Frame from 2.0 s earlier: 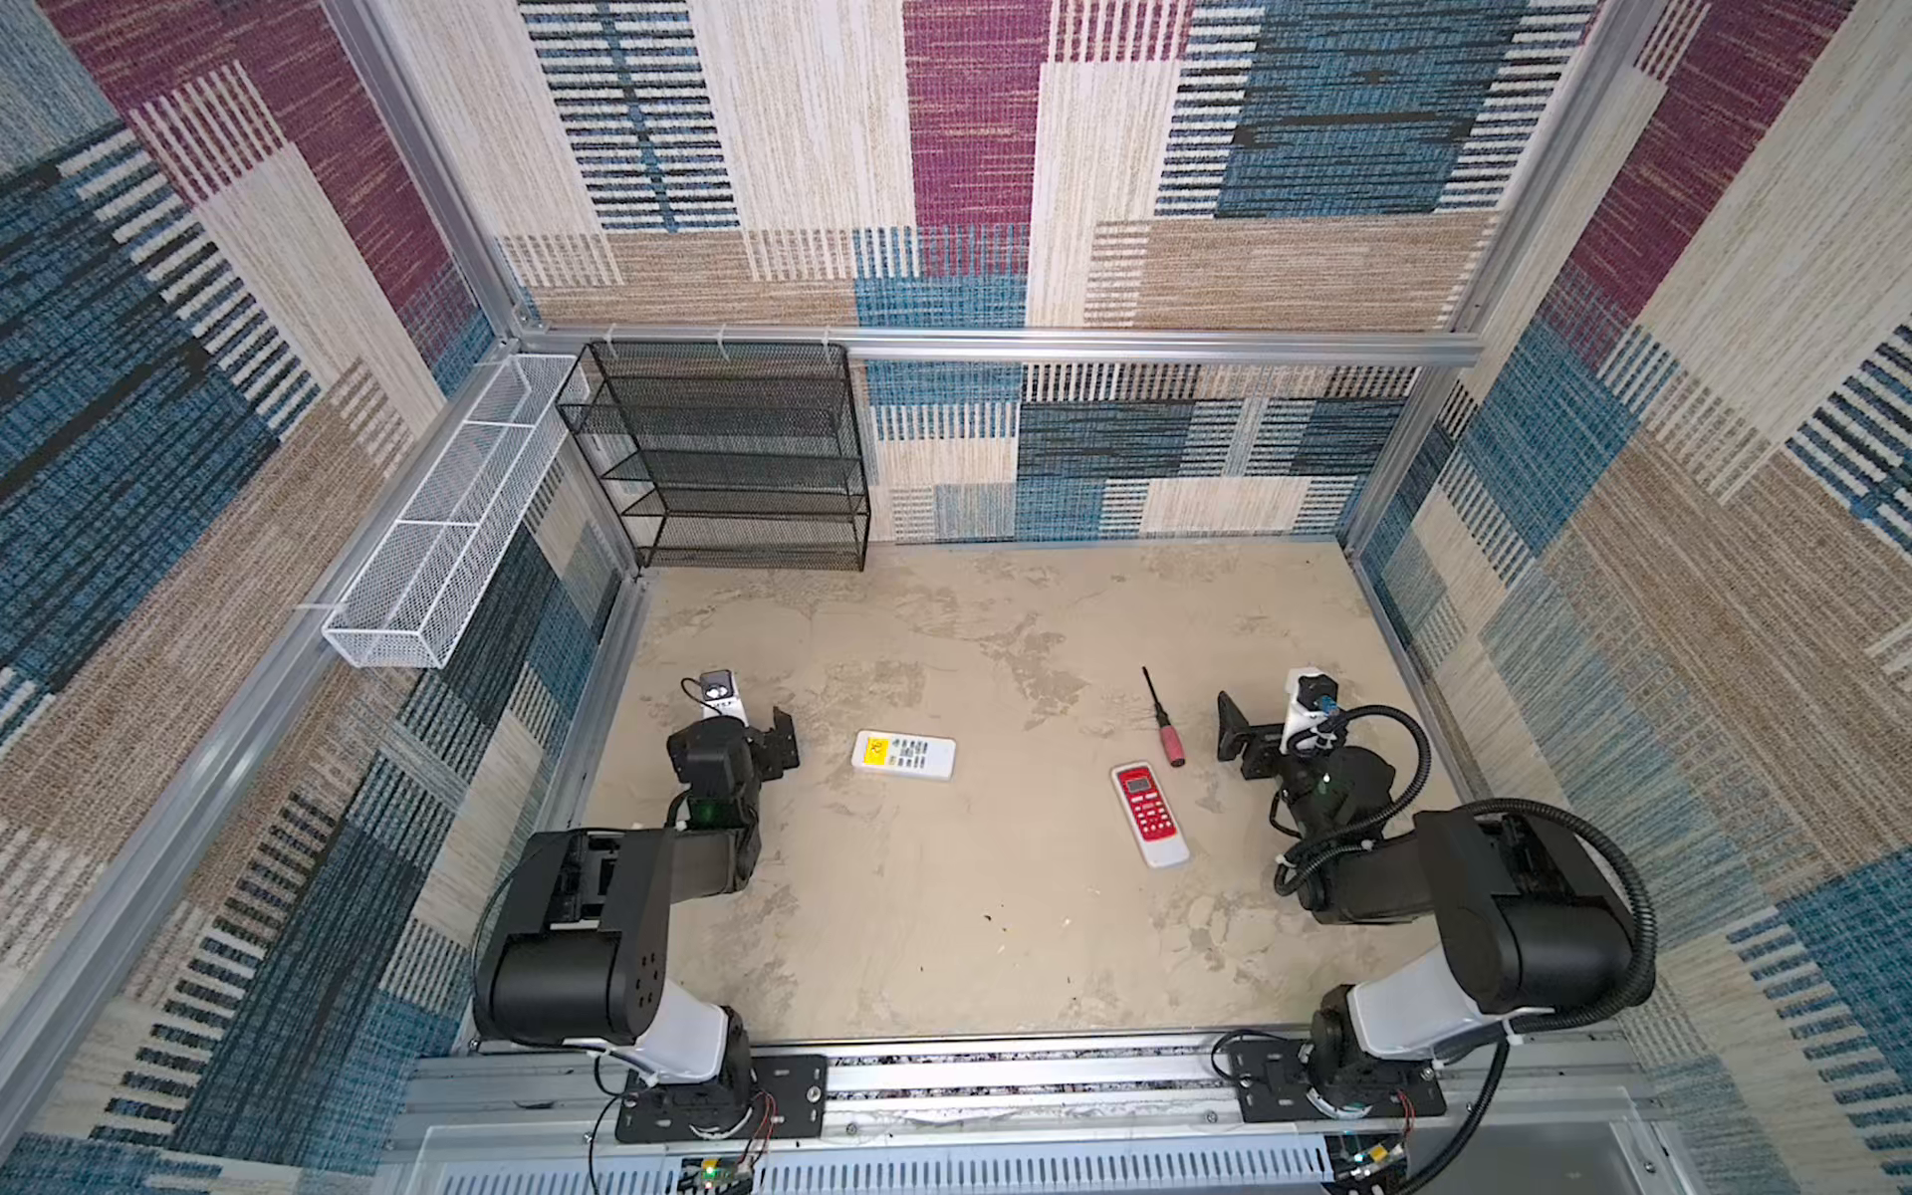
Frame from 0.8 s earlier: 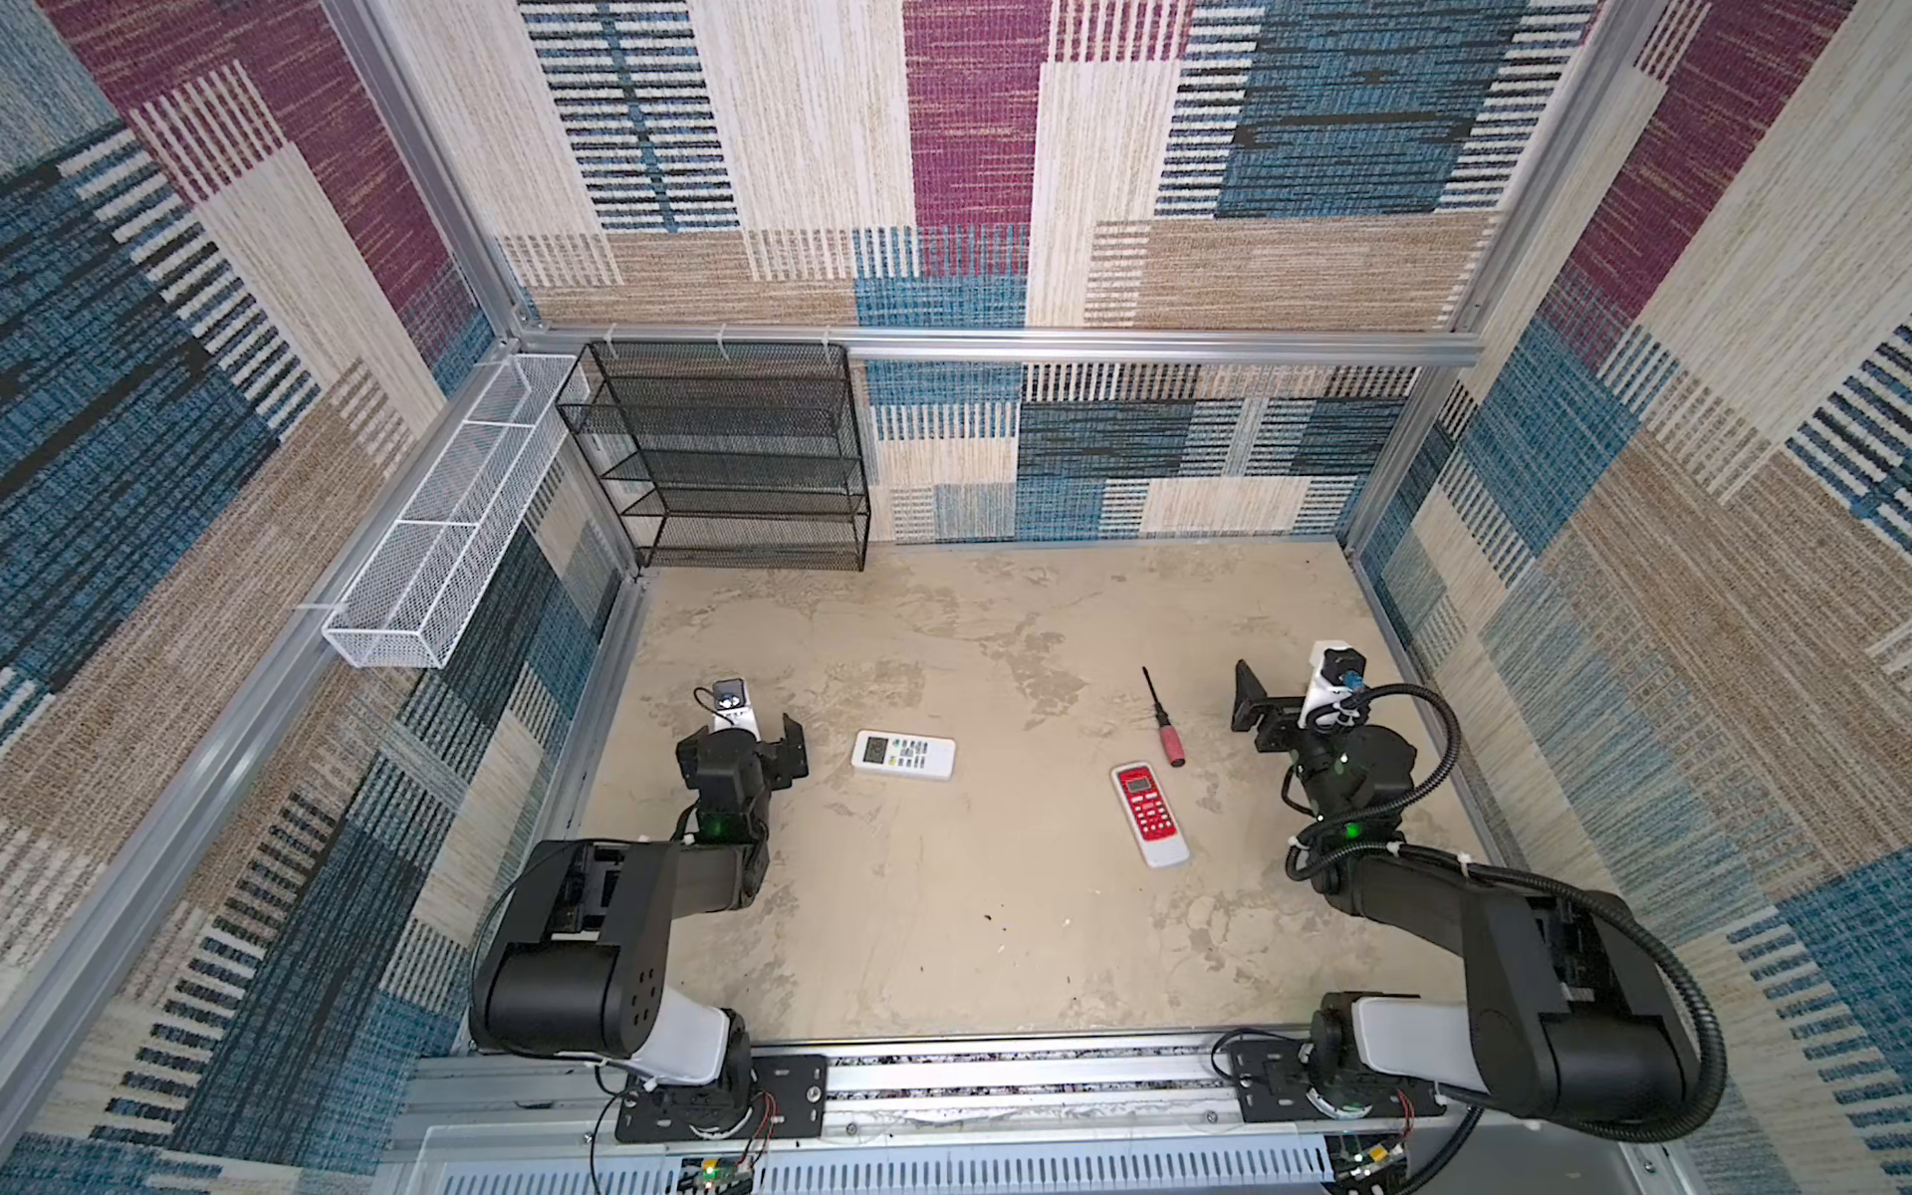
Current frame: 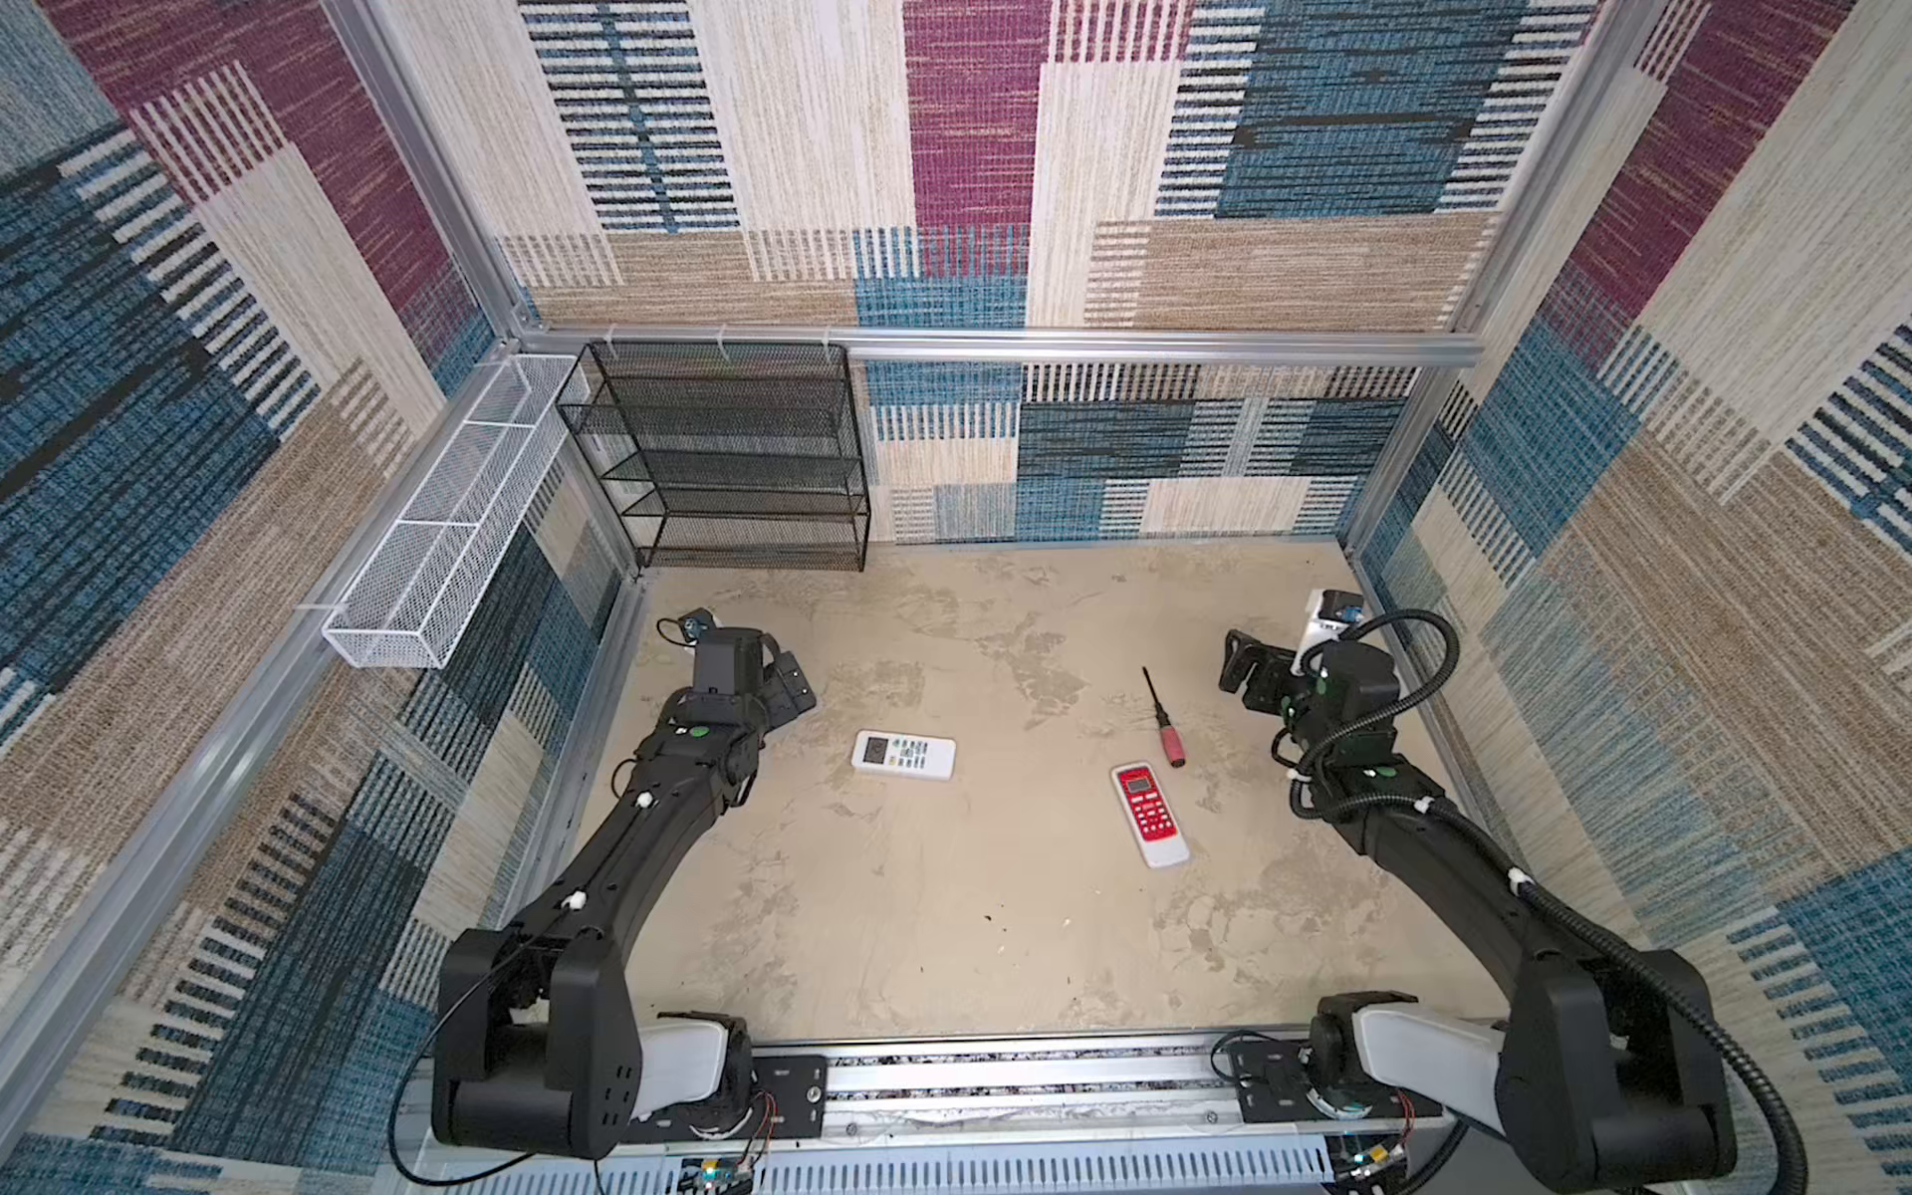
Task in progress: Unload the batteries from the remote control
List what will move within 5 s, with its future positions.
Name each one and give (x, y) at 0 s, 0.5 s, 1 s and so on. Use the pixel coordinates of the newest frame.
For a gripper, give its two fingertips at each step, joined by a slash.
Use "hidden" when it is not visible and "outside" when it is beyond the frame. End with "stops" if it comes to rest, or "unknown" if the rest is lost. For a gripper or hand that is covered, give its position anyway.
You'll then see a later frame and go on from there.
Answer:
white remote control: (902, 756) (902, 756) (902, 756) (902, 756) (900, 756) (904, 755) (916, 748) (956, 728) (993, 725) stops
robot's left gripper: (718, 708)/(789, 674) (835, 791)/(897, 744) (873, 799)/(924, 746) (887, 785)/(934, 734) (876, 778)/(916, 736) (875, 765)/(906, 738) (889, 750)/(921, 727) (943, 720)/(977, 698) (981, 711)/(1017, 692) (985, 702)/(1021, 683) (973, 697)/(1032, 666)
robot's right gripper: (1231, 634)/(1305, 650) (1175, 657)/(1247, 667) (1167, 671)/(1238, 677) (1160, 672)/(1230, 675) (1152, 676)/(1221, 678) (1139, 680)/(1204, 680) (1104, 699)/(1156, 692) (1049, 728)/(1079, 722) (1012, 727)/(1034, 726) (1009, 725)/(1016, 725) (1009, 723)/(1016, 721)

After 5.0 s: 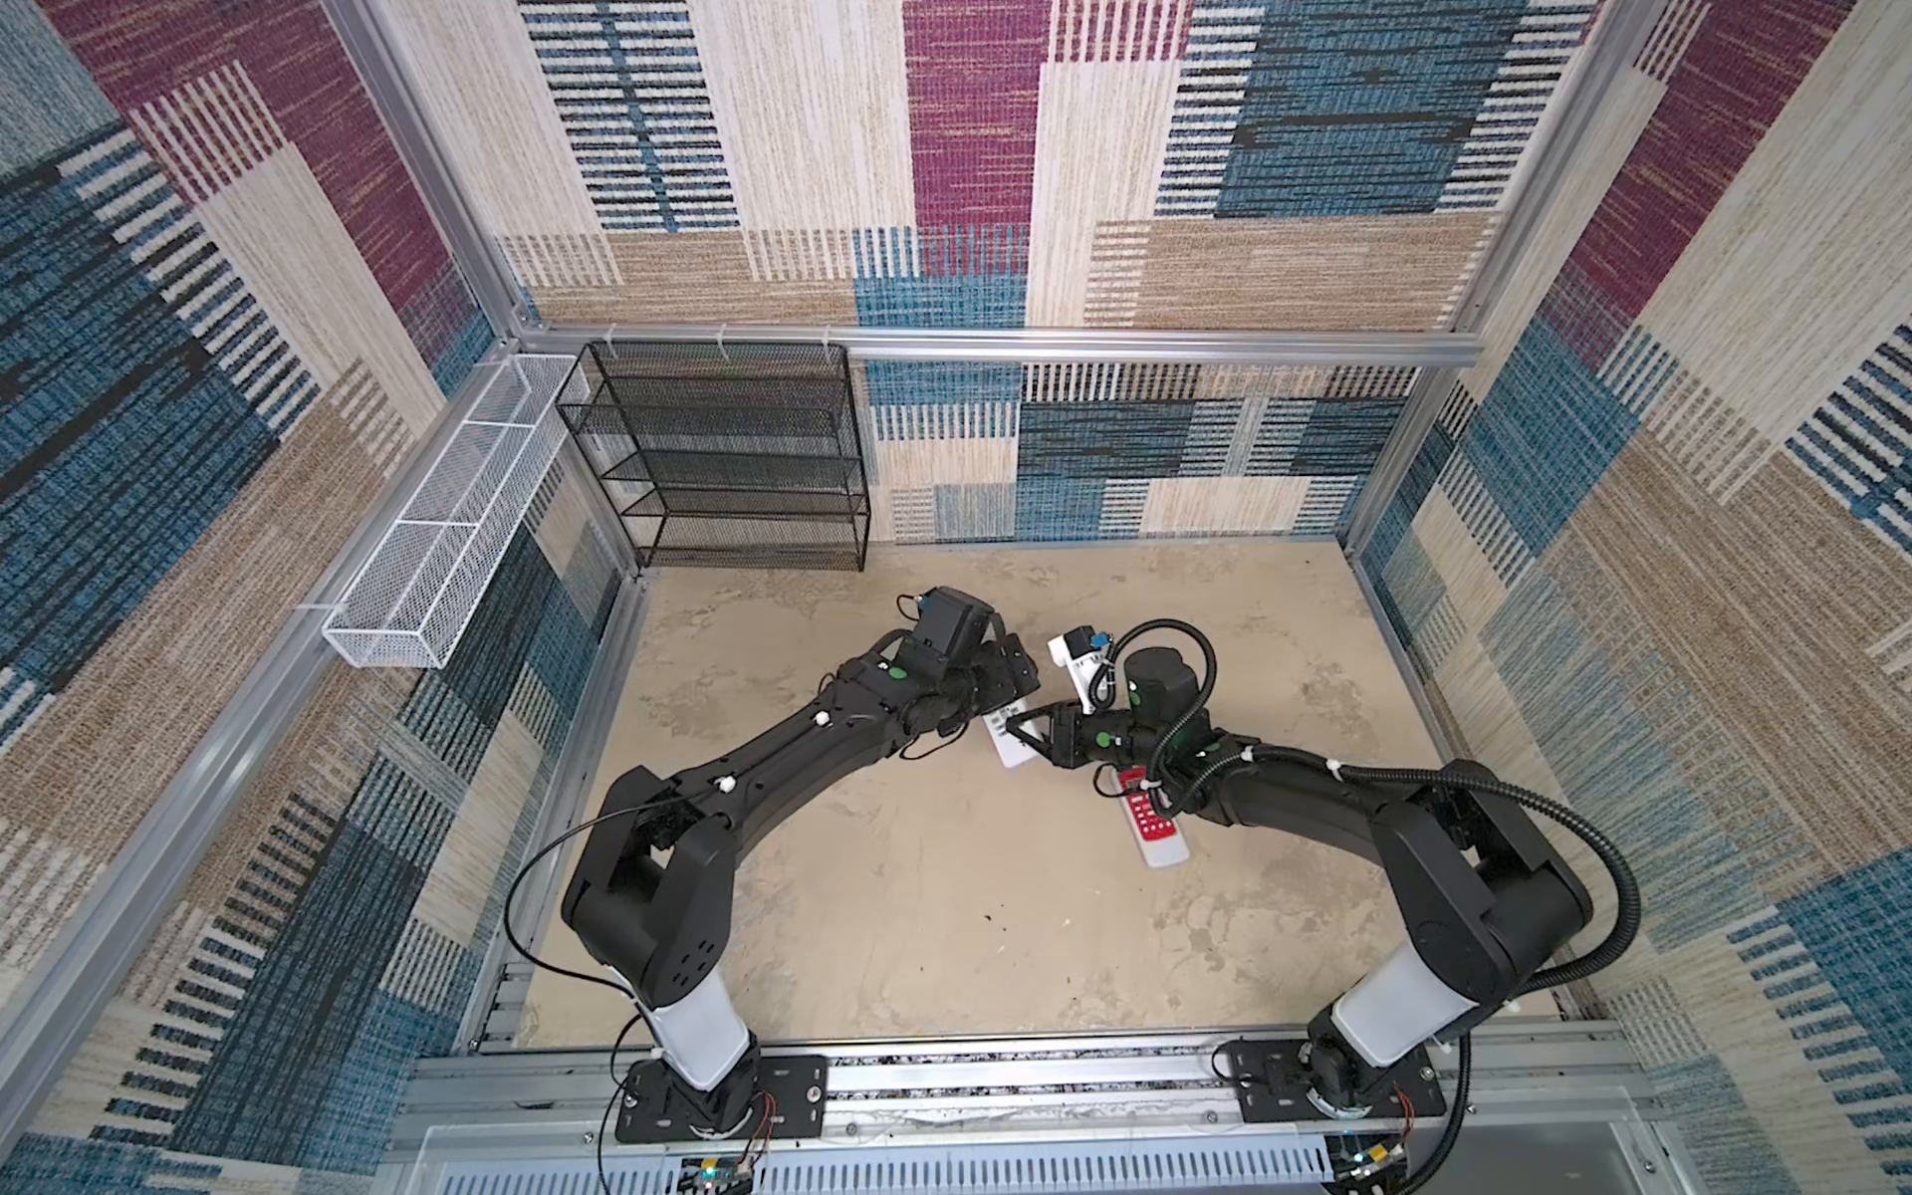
white remote control: (998, 720) (1034, 705) (1038, 691) (1030, 690) (1028, 698) (1026, 705) (1025, 710) (1030, 708) (1010, 694) (980, 667) (952, 661)
robot's left gripper: (973, 697)/(1032, 666) (961, 680)/(1019, 645) (993, 673)/(1044, 637) (995, 667)/(1043, 636) (986, 687)/(1031, 663) (996, 680)/(1030, 663) (1000, 685)/(1025, 671) (1022, 675)/(1029, 669) (1005, 671)/(1014, 663) (961, 639)/(968, 631) (936, 639)/(943, 633)
robot's right gripper: (1009, 723)/(1016, 721) (1044, 727)/(1055, 720) (1059, 706)/(1071, 697) (1039, 713)/(1051, 702) (1038, 716)/(1049, 705) (1031, 717)/(1039, 709) (1030, 718)/(1038, 711) (1029, 710)/(1038, 703) (1009, 715)/(1037, 689) (978, 753)/(1028, 703) (1043, 670)/(1097, 654)

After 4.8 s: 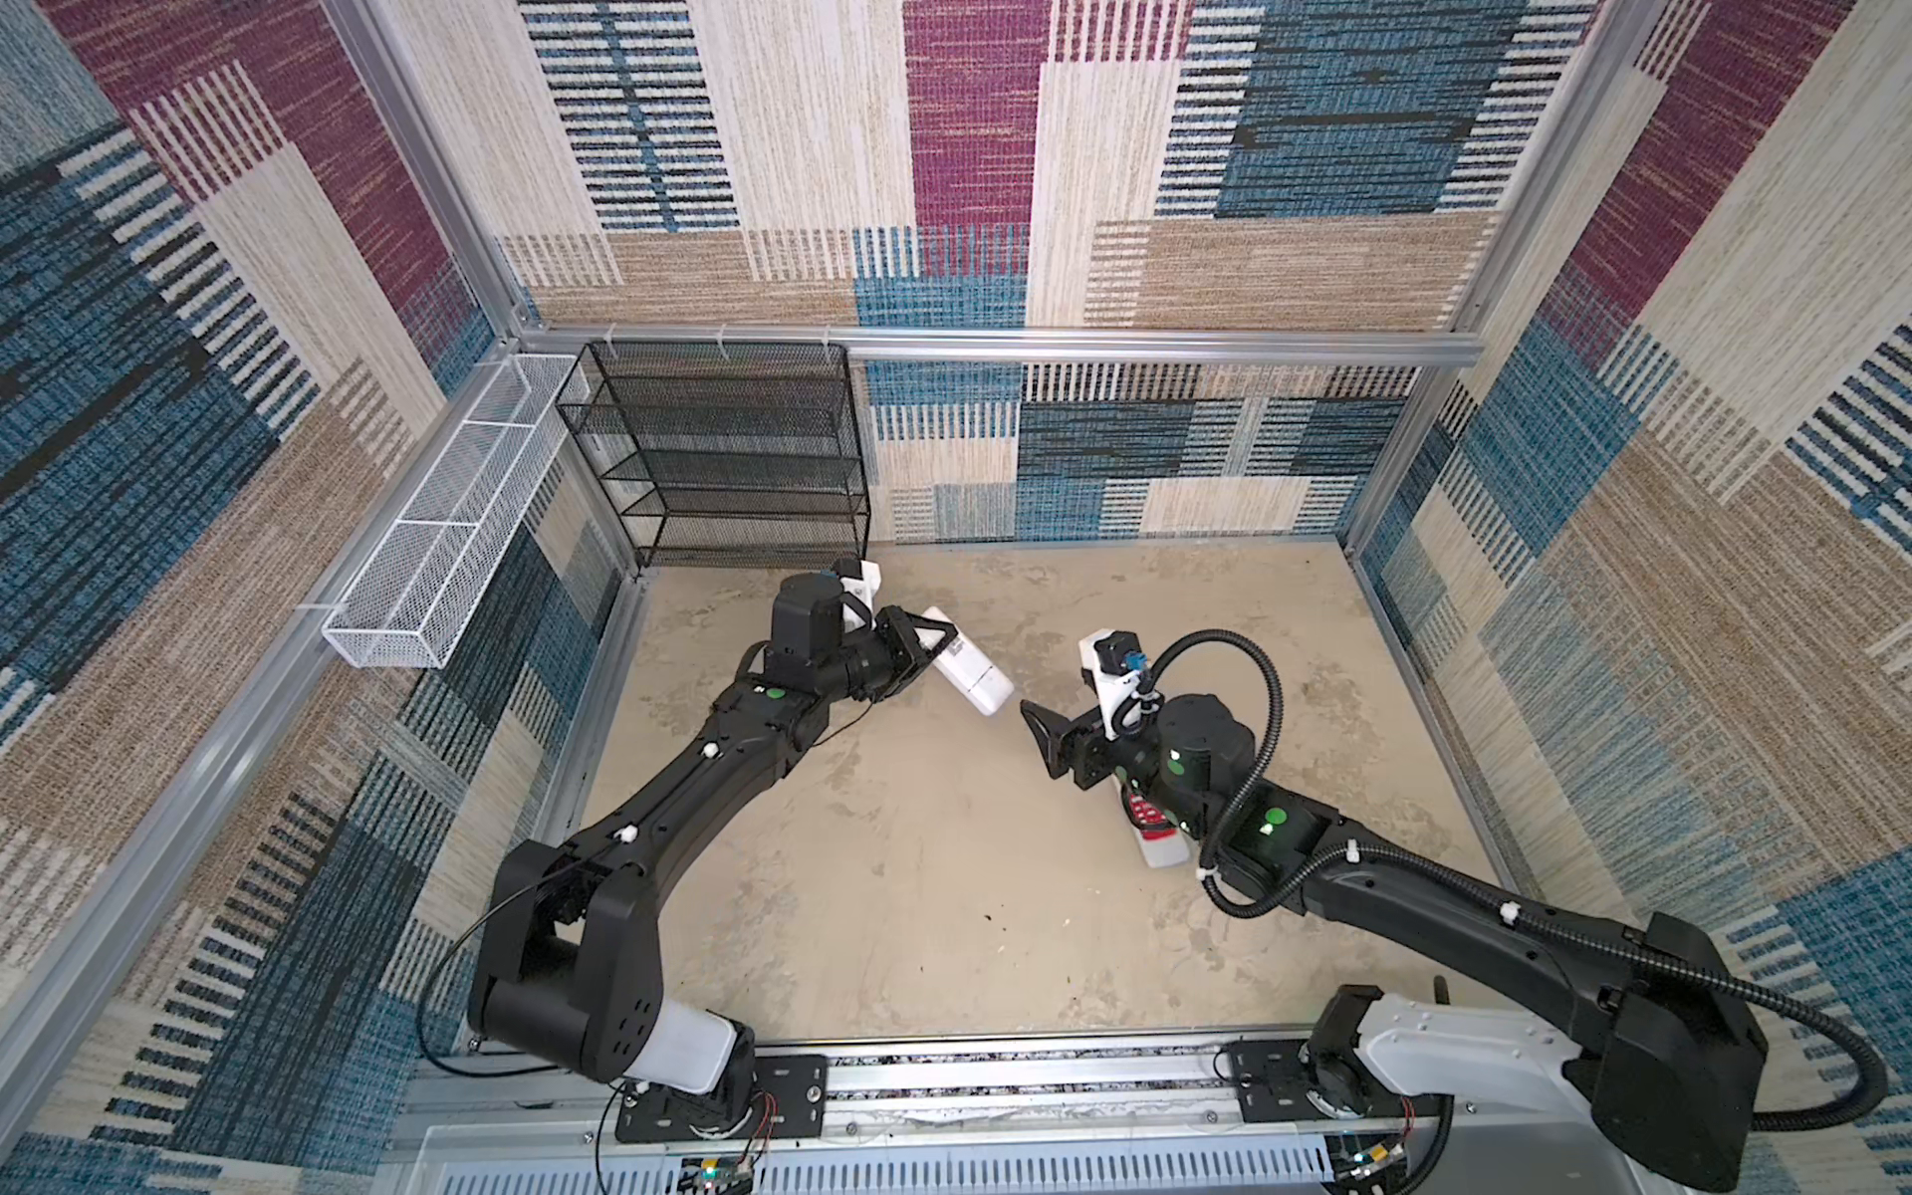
white remote control: (962, 660) (938, 662) (925, 650) (921, 639) (918, 639) (917, 639) stops
small white battery cover: (992, 693) (976, 687) (968, 668) (964, 654) (962, 656) stops
robot's left gripper: (947, 637)/(954, 630) (917, 645)/(922, 639) (899, 625)/(902, 618) (897, 621)/(899, 614) (895, 621)/(897, 615) (894, 622)/(895, 616) (890, 625)/(891, 618) stops
robot's right gripper: (1025, 703)/(1083, 672) (1032, 655)/(1068, 655) (1001, 638)/(1022, 647) (975, 636)/(993, 645) (954, 641)/(969, 650) (945, 644)/(953, 652) (947, 649)/(952, 654) (946, 640)/(954, 648) (943, 642)/(953, 652) stops

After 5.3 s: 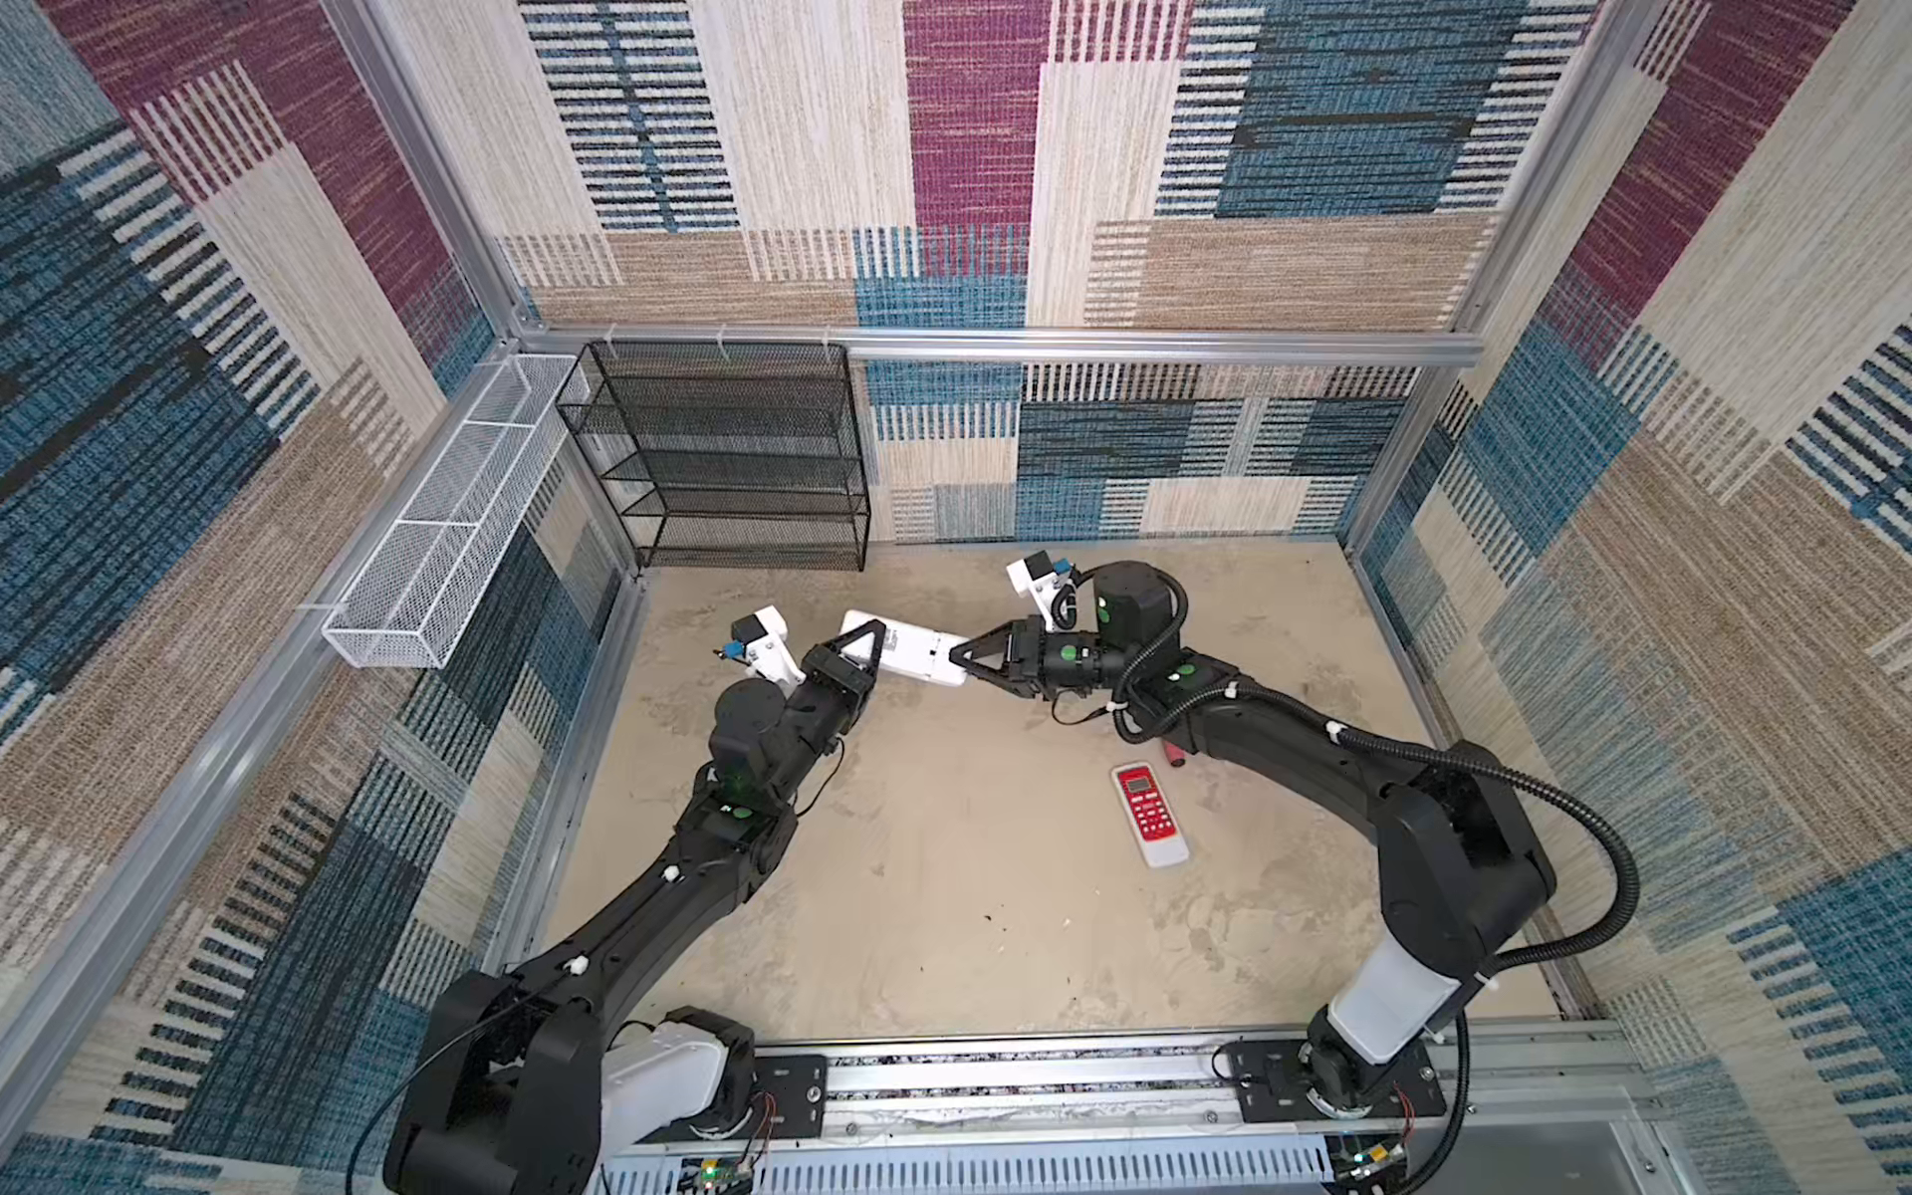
white remote control: (902, 648) (902, 651) (899, 652) (899, 654) (901, 656) (902, 657) (902, 660) (902, 660) (901, 660) (896, 669) (890, 687)
small white battery cover: (950, 663) (948, 666) (946, 666) (945, 666) (944, 665) (944, 663) (940, 662) (940, 660) (945, 659) (971, 645) (1009, 658)
robot's left gripper: (878, 632)/(880, 624) (876, 634)/(879, 626) (873, 637)/(875, 629) (873, 638)/(876, 630) (874, 639)/(877, 631) (878, 641)/(880, 633) (878, 644)/(881, 635) (876, 643)/(879, 634) (875, 644)/(878, 635) (874, 651)/(877, 643) (865, 669)/(870, 661)
robot's right gripper: (951, 657)/(957, 662) (950, 658)/(956, 664) (952, 659)/(958, 665) (953, 661)/(958, 667) (953, 659)/(957, 663) (948, 661)/(953, 665) (942, 660)/(947, 664) (942, 656)/(945, 658) (942, 654)/(944, 655) (963, 634)/(964, 635) (1007, 653)/(1009, 655)

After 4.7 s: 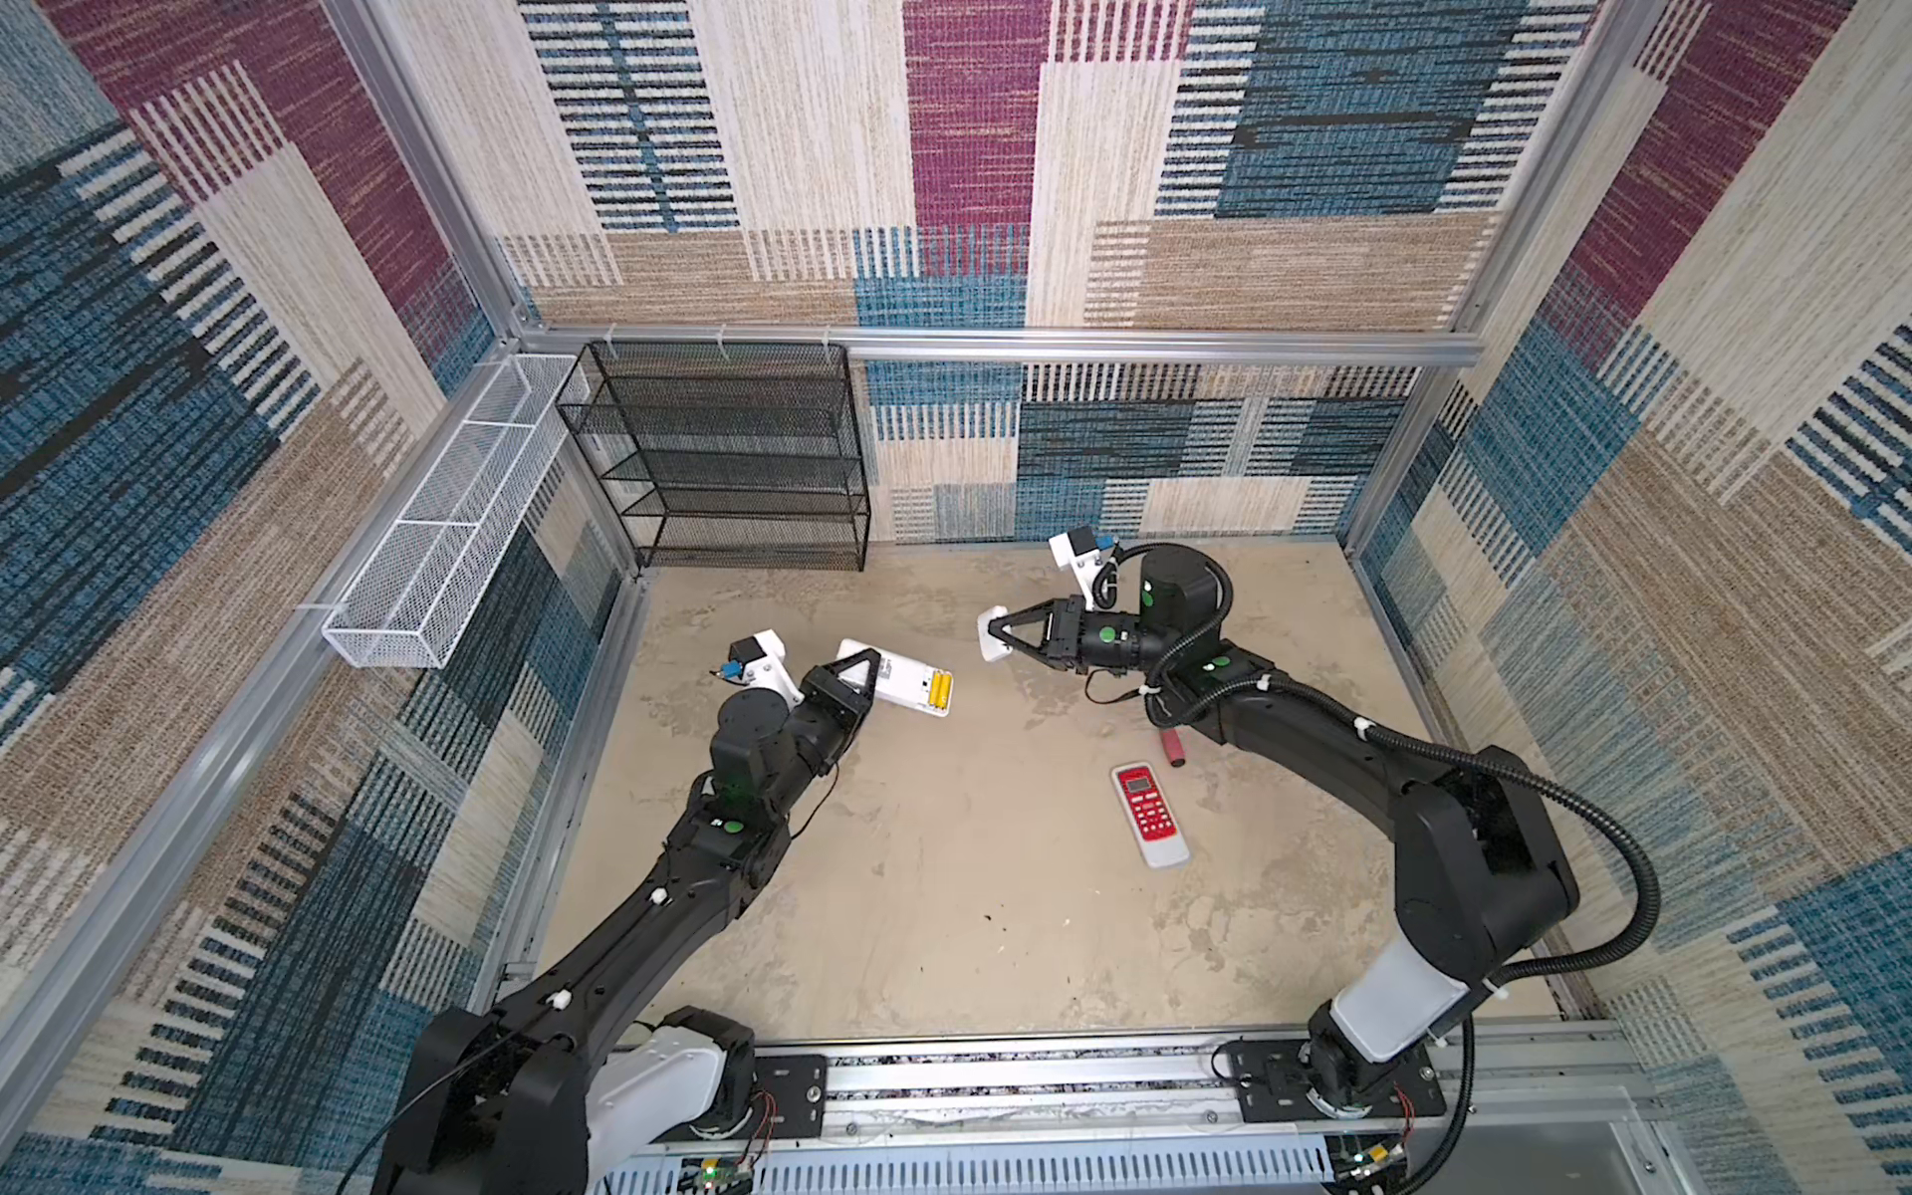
white remote control: (893, 678) (887, 693) (889, 698) (890, 702) (894, 704) (905, 705) (913, 708) (914, 711) (914, 711) (921, 719) (942, 750)
small white battery cover: (995, 633) (1019, 675) (1017, 687) (1017, 696) (1019, 696) (1019, 696) hidden hidden hidden hidden hidden
robot's left gripper: (870, 661)/(874, 653) (865, 675)/(869, 667) (866, 682)/(871, 674) (866, 683)/(871, 675) (869, 684)/(874, 677) (885, 684)/(890, 677) (896, 686)/(902, 680) (897, 692)/(904, 687) (895, 692)/(902, 686) (886, 704)/(915, 680) (815, 725)/(855, 686)
robot's right gripper: (990, 627)/(992, 628) (1009, 666)/(1012, 667) (1004, 679)/(1006, 680) (1013, 689)/(1021, 694) (1019, 668)/(1046, 680) (1032, 660)/(1061, 640) (930, 709)/(957, 647) (892, 734)/(919, 677) (894, 728)/(909, 695) (899, 736)/(914, 701) (930, 774)/(944, 740)

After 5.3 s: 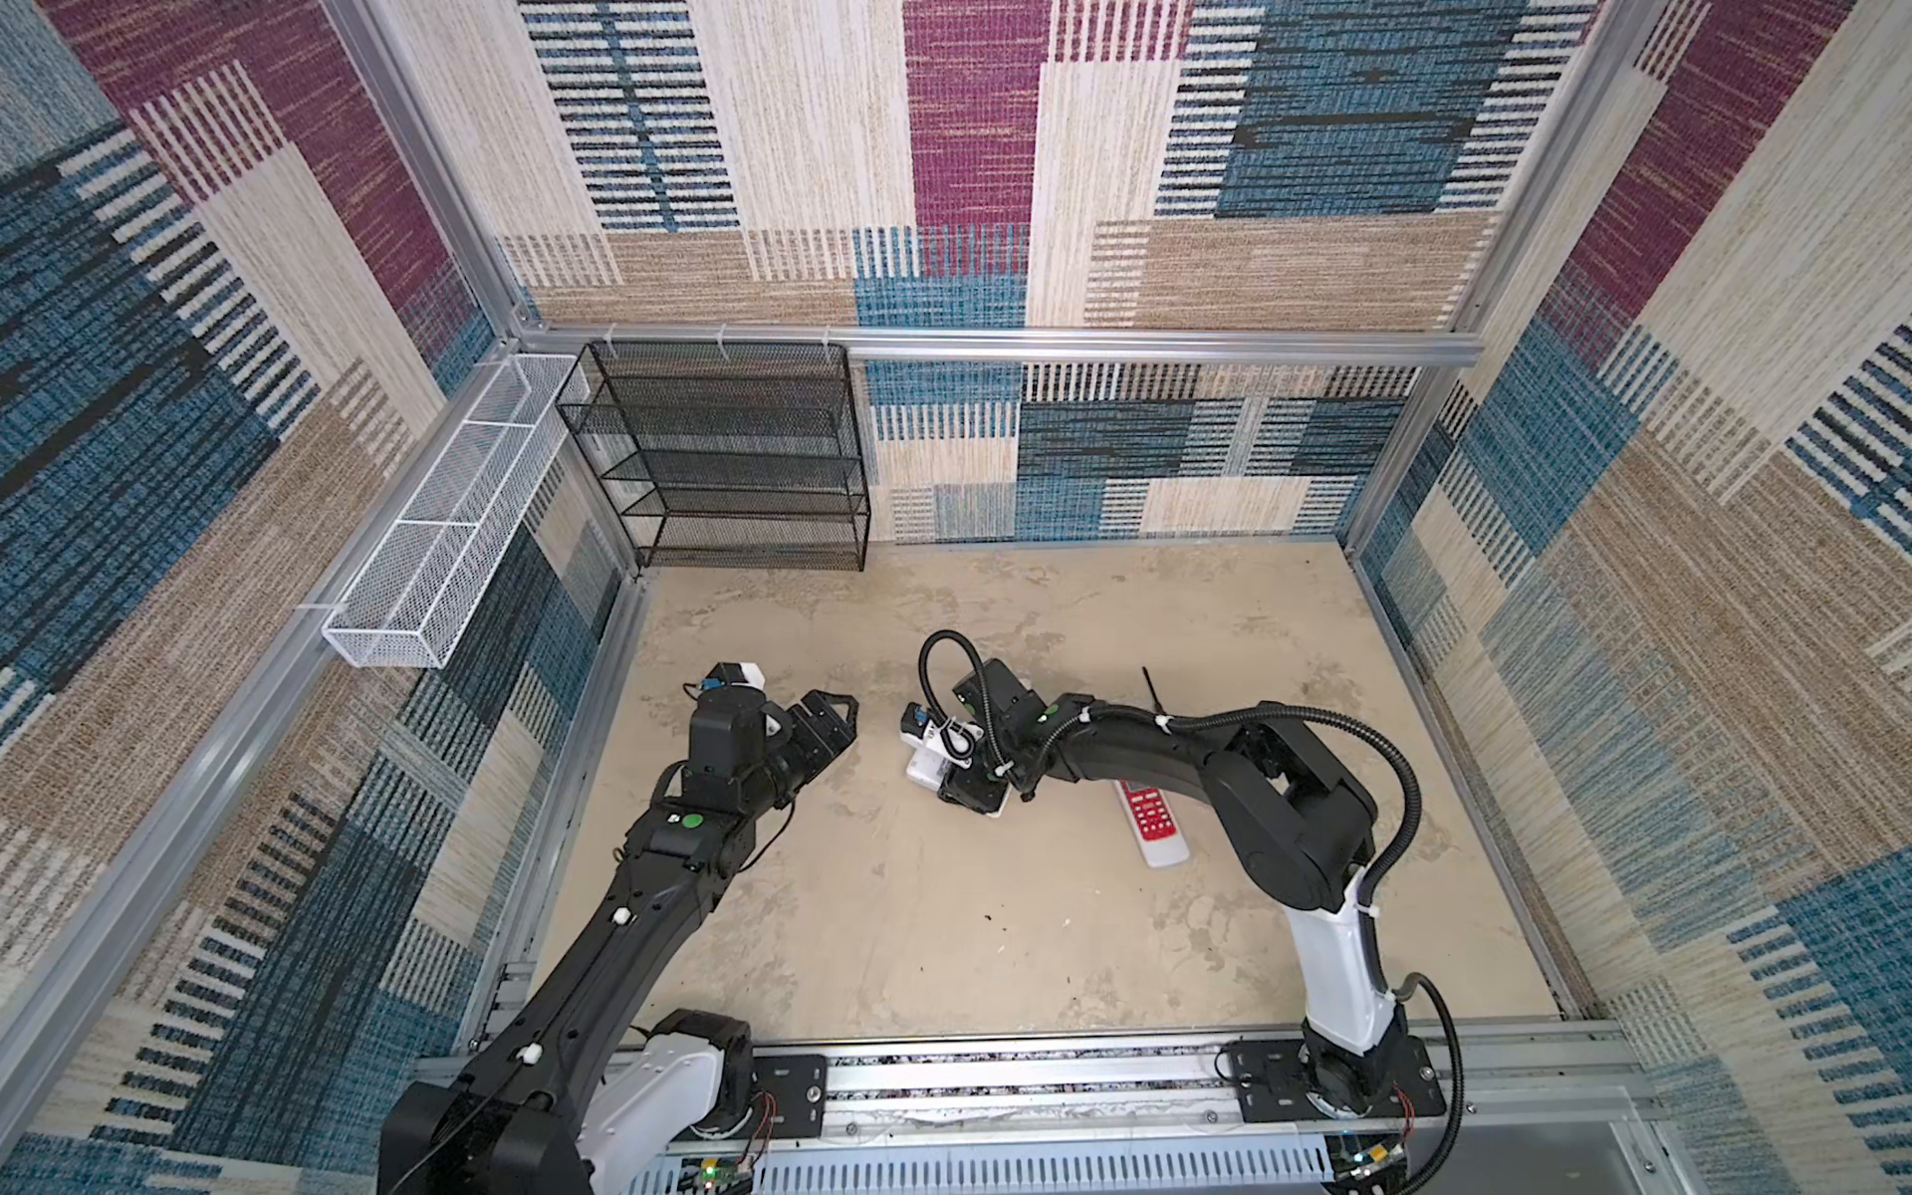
red-handled screwdriver: (1165, 723) (1165, 723) (1165, 723) (1165, 723) (1165, 723) (1161, 720) (1143, 708) (1124, 695) (1105, 683) (1058, 690) (1004, 711)
robot's left gripper: (813, 739)/(853, 701) (819, 744)/(858, 706) (819, 744)/(857, 706) (826, 734)/(863, 698) (826, 735)/(863, 698) (831, 738)/(868, 702) (835, 739)/(871, 703) (837, 743)/(874, 707) (843, 737)/(880, 701) (898, 726)/(937, 697) (921, 708)/(950, 683)
robot's right gripper: (943, 794)/(957, 761) (940, 795)/(956, 754) (962, 812)/(988, 755) (986, 800)/(1015, 740) (1019, 771)/(1054, 716) (1129, 691)/(1178, 684) (1162, 732)/(1191, 734) (1163, 737)/(1181, 738) (1169, 734)/(1175, 734) (1064, 715)/(1075, 710) (1000, 750)/(1009, 741)

